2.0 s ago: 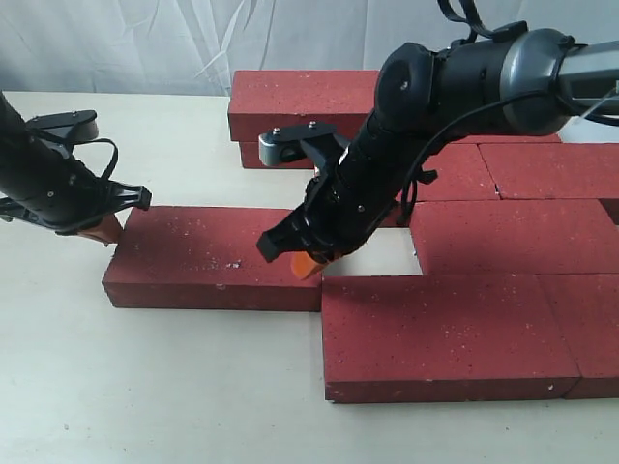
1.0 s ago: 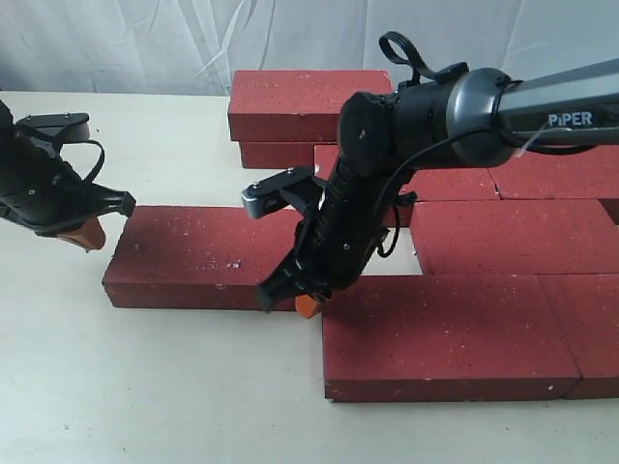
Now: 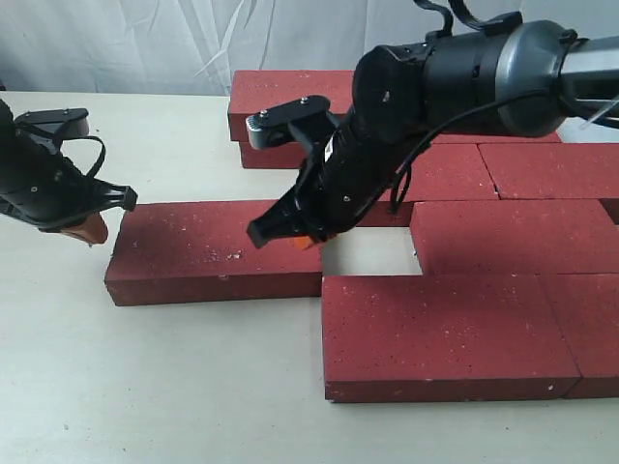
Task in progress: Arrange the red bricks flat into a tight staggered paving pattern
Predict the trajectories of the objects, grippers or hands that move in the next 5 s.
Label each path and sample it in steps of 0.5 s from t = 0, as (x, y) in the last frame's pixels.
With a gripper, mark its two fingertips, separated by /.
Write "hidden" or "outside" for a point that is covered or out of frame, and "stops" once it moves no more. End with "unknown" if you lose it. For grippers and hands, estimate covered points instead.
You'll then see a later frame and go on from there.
robot's left gripper: (105, 238)/(105, 238) (113, 258)/(113, 258) (125, 253)/(125, 253) (123, 253)/(123, 253) (125, 253)/(126, 253) (128, 254)/(128, 254) (125, 255)/(125, 255) (110, 248)/(111, 248) stops
robot's right gripper: (300, 244)/(300, 244) (341, 232)/(341, 232) (332, 255)/(333, 255) (321, 267)/(322, 267) (326, 265)/(326, 265) (329, 265)/(330, 265) (329, 261)/(330, 261) (352, 239)/(352, 239) (340, 209)/(340, 209) (329, 215)/(330, 215) (328, 214)/(328, 214)

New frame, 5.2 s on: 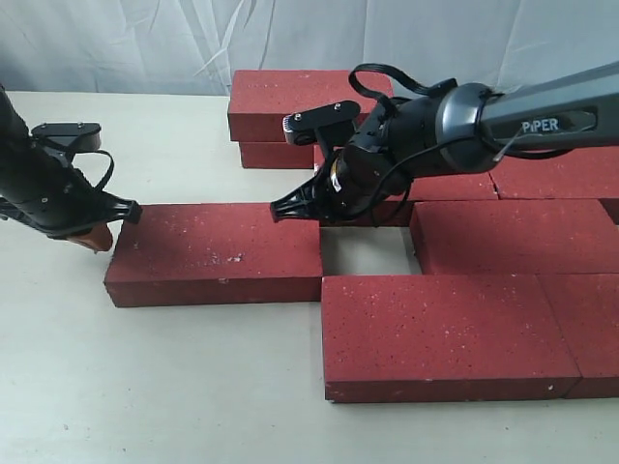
red brick: (217, 252) (222, 252) (226, 251) (226, 251) (226, 251) (226, 251) (226, 251) (237, 251) (260, 250) (289, 249) (303, 249)
robot's left gripper: (110, 245)/(110, 245) (128, 239)/(129, 239) (128, 239)/(129, 239) (83, 223)/(83, 222) (95, 215)/(95, 215) (97, 214)/(97, 214) (102, 235)/(103, 235) (120, 263)/(120, 263) (163, 261)/(164, 261) (198, 251)/(199, 251) (175, 245)/(176, 245)
robot's right gripper: (327, 213)/(327, 213) (351, 203)/(352, 203) (372, 175)/(373, 174) (354, 203)/(354, 203) (339, 217)/(340, 217) (405, 188)/(405, 188) (401, 192)/(401, 192) stops

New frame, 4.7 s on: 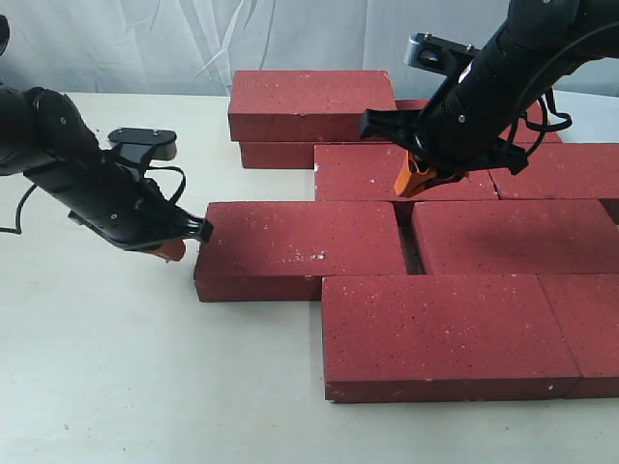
red brick: (302, 249) (305, 249) (314, 250) (319, 250) (323, 249) stops
robot's left gripper: (182, 255)/(182, 255) (191, 243)/(192, 243) (216, 241)/(217, 241) (204, 238)/(204, 238) (217, 263)/(217, 263) (226, 261)/(227, 260) (199, 254)/(199, 254) (164, 212)/(165, 211) (151, 146)/(152, 146) (157, 92)/(158, 92) (171, 83)/(171, 83)
robot's right gripper: (400, 191)/(401, 191) (400, 191)/(401, 191) (400, 191)/(401, 191) (400, 188)/(400, 188) (400, 187)/(400, 188) (398, 187)/(398, 187) (409, 188)/(410, 188) (414, 168)/(414, 168) (418, 140)/(418, 140) (452, 99)/(452, 99) (420, 96)/(420, 96)

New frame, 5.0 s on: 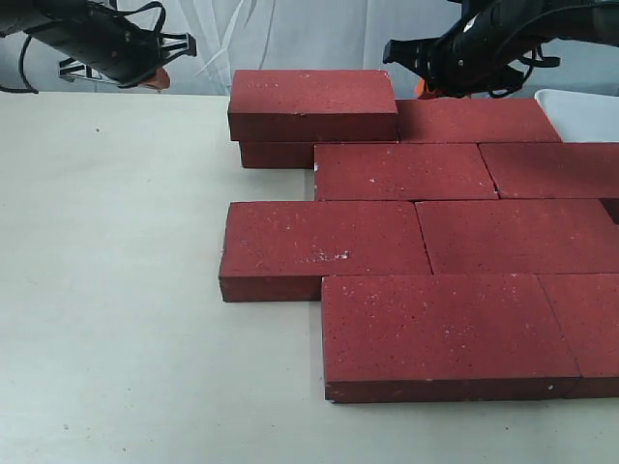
red brick: (312, 105) (312, 105) (312, 105) (304, 106) (277, 110) (212, 119) (181, 141) (151, 164) (127, 183) (127, 189) (127, 190)
robot's left gripper: (171, 83)/(171, 83) (198, 86)/(199, 86) (228, 104)/(229, 104) (226, 108)/(227, 108) (197, 110)/(197, 110) (102, 97)/(102, 97) (13, 130)/(13, 130) (29, 149)/(29, 149) (31, 177)/(32, 177) (20, 182)/(21, 182) outside
robot's right gripper: (420, 96)/(420, 96) (414, 90)/(415, 90) (399, 115)/(399, 115) (389, 122)/(389, 122) (372, 113)/(373, 113) (304, 130)/(304, 130) (215, 129)/(215, 129) (212, 182)/(213, 182) (215, 190)/(216, 190) (233, 183)/(234, 183) (276, 153)/(276, 153)

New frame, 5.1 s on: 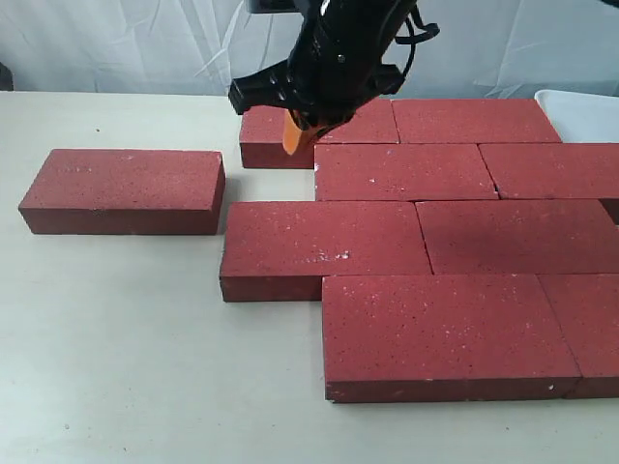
red brick: (127, 190) (127, 190) (127, 190) (131, 188) (152, 181) (162, 184) (159, 195) (159, 195) (159, 195) (159, 195) (168, 192)
robot's left gripper: outside (85, 187)/(86, 187) (106, 181)/(106, 181) (123, 184)/(123, 184) (154, 179)/(155, 179) (161, 181)/(161, 181) (146, 171)/(146, 171) (60, 159)/(60, 159) (56, 199)/(56, 199) (70, 188)/(71, 188) (83, 172)/(84, 172)
robot's right gripper: (289, 148)/(289, 148) (347, 191)/(348, 191) (345, 186)/(345, 186) stops

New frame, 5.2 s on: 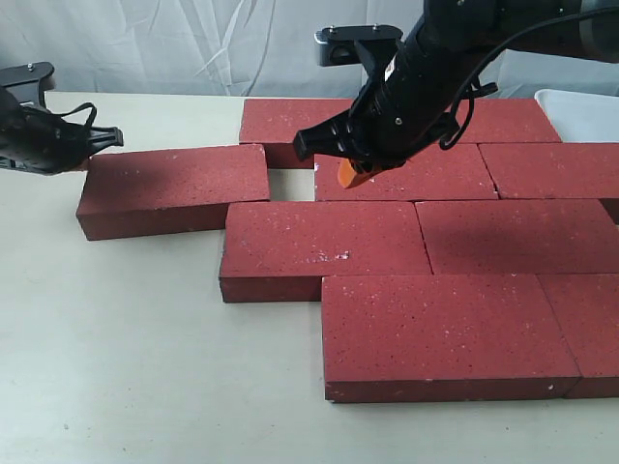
red brick: (175, 189) (175, 189) (181, 189) (190, 188) (199, 188) (203, 188) (205, 188) (217, 185) (225, 183) stops
robot's left gripper: (91, 162)/(92, 162) (66, 169)/(66, 169) (84, 197)/(84, 197) (106, 189)/(107, 189) (115, 162)/(116, 162) (108, 179)/(108, 179) (115, 174)/(115, 174) (141, 167)/(141, 167) (138, 157)/(138, 156) (141, 177)/(142, 177) (137, 177)/(137, 177)

